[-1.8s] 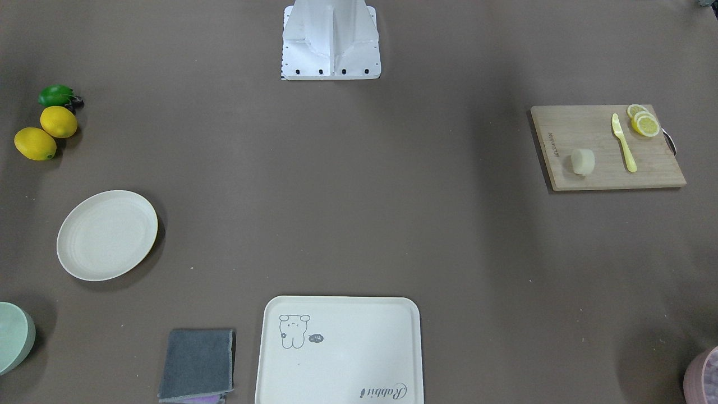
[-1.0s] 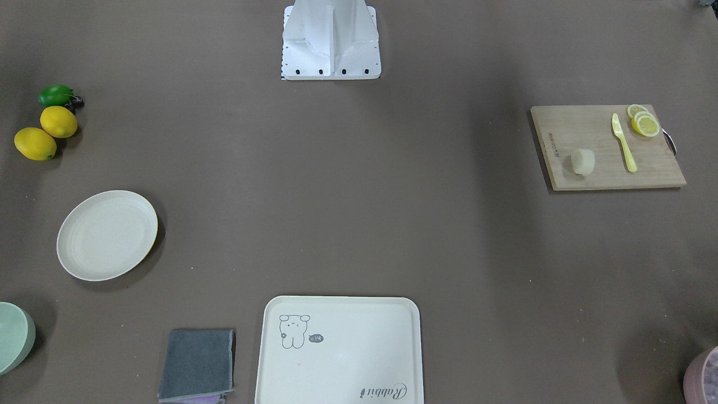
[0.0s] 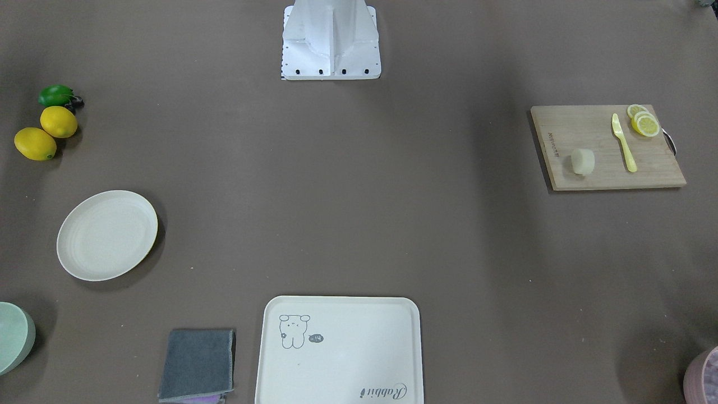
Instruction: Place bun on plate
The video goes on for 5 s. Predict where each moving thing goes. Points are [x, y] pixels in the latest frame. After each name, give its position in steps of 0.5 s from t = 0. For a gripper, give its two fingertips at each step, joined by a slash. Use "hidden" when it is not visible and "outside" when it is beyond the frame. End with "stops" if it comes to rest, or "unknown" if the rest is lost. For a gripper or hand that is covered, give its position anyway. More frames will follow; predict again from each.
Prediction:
round white plate: [108, 235] [108, 235] [108, 235] [108, 235] [108, 235] [108, 235] [108, 235] [108, 235] [108, 235] [112, 235] [125, 230]
robot's right gripper: outside outside outside outside outside outside [0, 177]/outside [77, 209]/[36, 210] [93, 225]/[55, 227] [92, 223]/[61, 226] [79, 223]/[76, 224]

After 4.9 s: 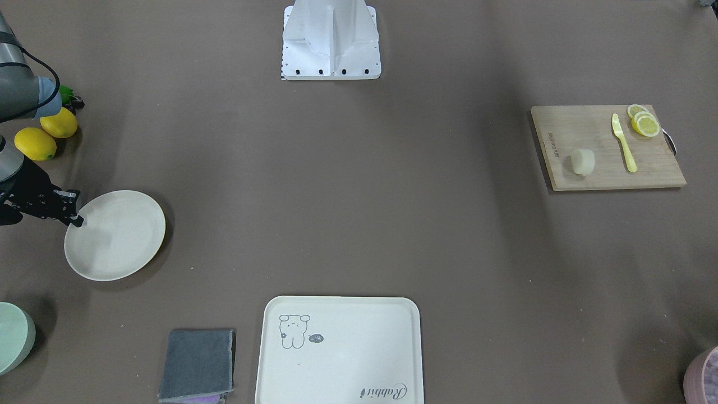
round white plate: [114, 235] [161, 216] [209, 197] [265, 177] [314, 162] [333, 163] stops
robot's left gripper: outside outside outside/[709, 151] [662, 155]/[626, 156] [620, 158]/[584, 157] [610, 159]/[574, 157] [606, 160]/[569, 157] [609, 162]/[572, 159] [611, 162]/[575, 159] [604, 162]/[571, 159] [593, 164]/[573, 162]
robot's right gripper: [81, 223]/[74, 224] [88, 223]/[86, 224] [162, 194]/[161, 194] [231, 172]/[229, 172] [274, 154]/[272, 154] [292, 159]/[290, 159] [294, 161]/[292, 161] [297, 160]/[295, 160] [311, 158]/[286, 158] [312, 160]/[274, 160] [304, 162]/[265, 161]

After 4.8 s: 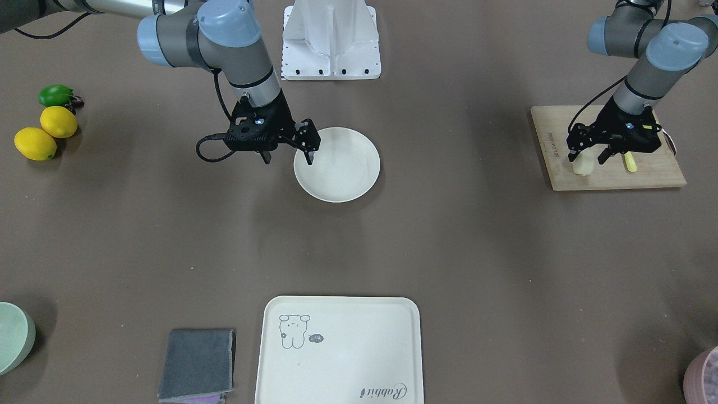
small pale bun: [582, 162] [583, 164] [583, 166] [550, 173] [490, 183] [414, 167] [355, 156] [339, 158] stops
robot's left gripper: [600, 162]/[570, 160] [588, 164]/[577, 163] [584, 165]/[578, 164] [575, 176]/[567, 176] [504, 185]/[494, 186] [407, 166]/[398, 166] [351, 154]/[342, 154] [337, 162]/[329, 162] [344, 160]/[319, 160] [360, 158]/[321, 158] [468, 199]/[422, 199]
robot's right gripper: [308, 162]/[269, 162] [299, 158]/[259, 156] [262, 161]/[219, 156] [190, 159]/[141, 154] [85, 160]/[30, 158] outside outside outside outside outside outside

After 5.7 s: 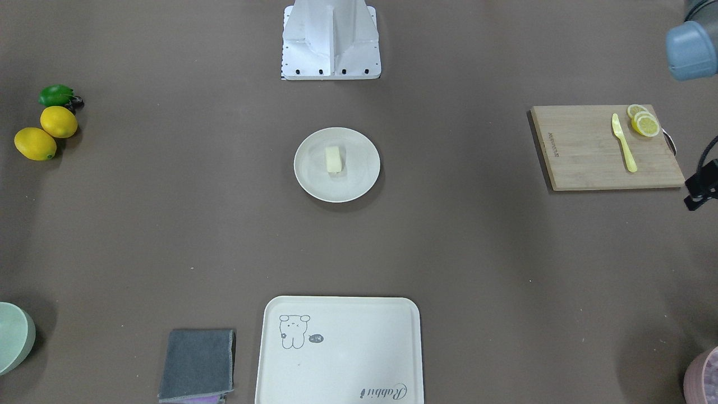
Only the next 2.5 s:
robot's left gripper: outside/[688, 207] outside outside outside stops

